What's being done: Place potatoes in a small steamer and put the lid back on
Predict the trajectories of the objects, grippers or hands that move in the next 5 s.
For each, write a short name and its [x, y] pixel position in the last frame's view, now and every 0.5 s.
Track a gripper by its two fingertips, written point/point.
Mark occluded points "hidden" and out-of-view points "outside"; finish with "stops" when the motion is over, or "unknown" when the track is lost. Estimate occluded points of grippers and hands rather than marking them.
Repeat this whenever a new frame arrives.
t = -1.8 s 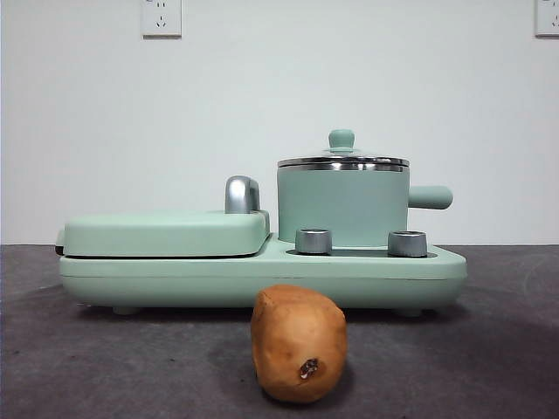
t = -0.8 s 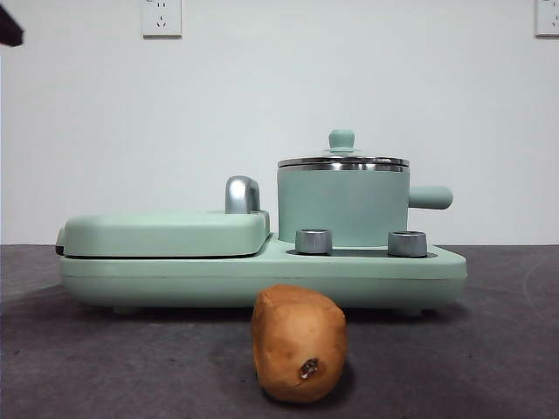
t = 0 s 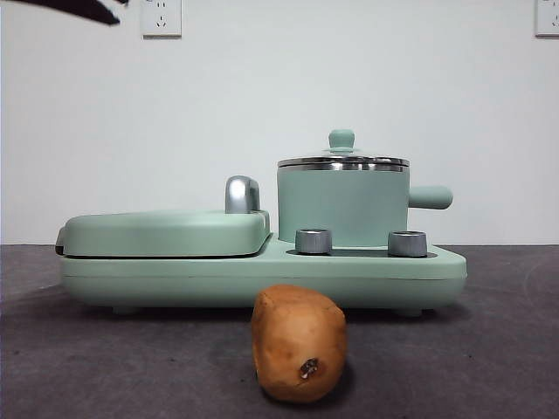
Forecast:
glass lid with green knob: [343, 153] [343, 153] [343, 153] [343, 153] [343, 153] [343, 153] [344, 153] [345, 152] [306, 95] [247, 31] [219, 7]
left gripper: [119, 23]/[128, 3] [150, 69]/[190, 0] [234, 73]/[282, 25] [295, 93]/[349, 71] [309, 121]/[362, 105] [320, 144]/[372, 134] [326, 150]/[370, 144] [332, 145]/[356, 142] [294, 77]/[320, 75] outside outside
right gripper: outside outside outside outside outside outside outside outside [515, 0]/[551, 31] [406, 47]/[480, 111] [281, 174]/[392, 225]

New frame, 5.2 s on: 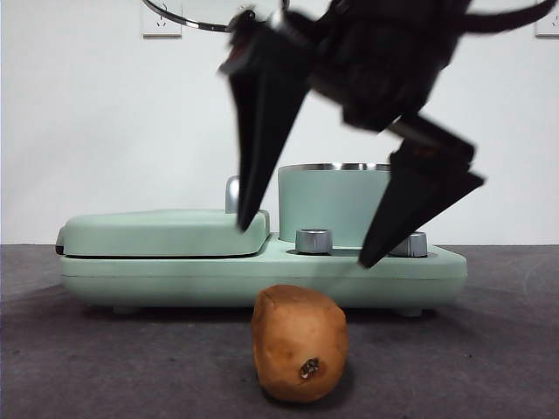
glass lid with green knob: [214, 3] [209, 0] [202, 5] [174, 45] [172, 51] [173, 51] [181, 47] [235, 57] [327, 126] [344, 144] [343, 146]
orange-brown potato: [299, 343] [299, 343] [301, 338] [302, 171] [347, 116] hidden hidden hidden hidden hidden hidden
left gripper: outside outside outside [168, 17]/[194, 18] [167, 21]/[193, 24] [168, 21]/[194, 24] [174, 18]/[201, 20] [223, 30]/[250, 29] [313, 108]/[339, 105] [330, 132]/[355, 128] [330, 134]/[356, 130]
right gripper: [242, 230]/[362, 266] [236, 334]/[360, 341] [265, 348]/[351, 330] [275, 176]/[337, 167] [328, 120]/[370, 117] [333, 188]/[368, 187] [335, 96]/[393, 105] outside outside outside outside

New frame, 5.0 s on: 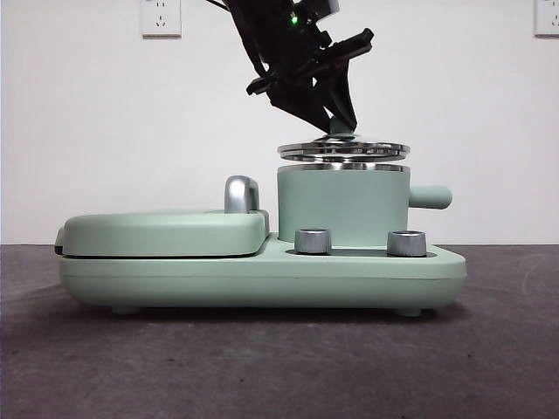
left gripper: [330, 134]/[355, 130] [330, 148]/[355, 144] [324, 150]/[370, 146] [264, 47]/[320, 28] outside outside outside outside outside outside outside

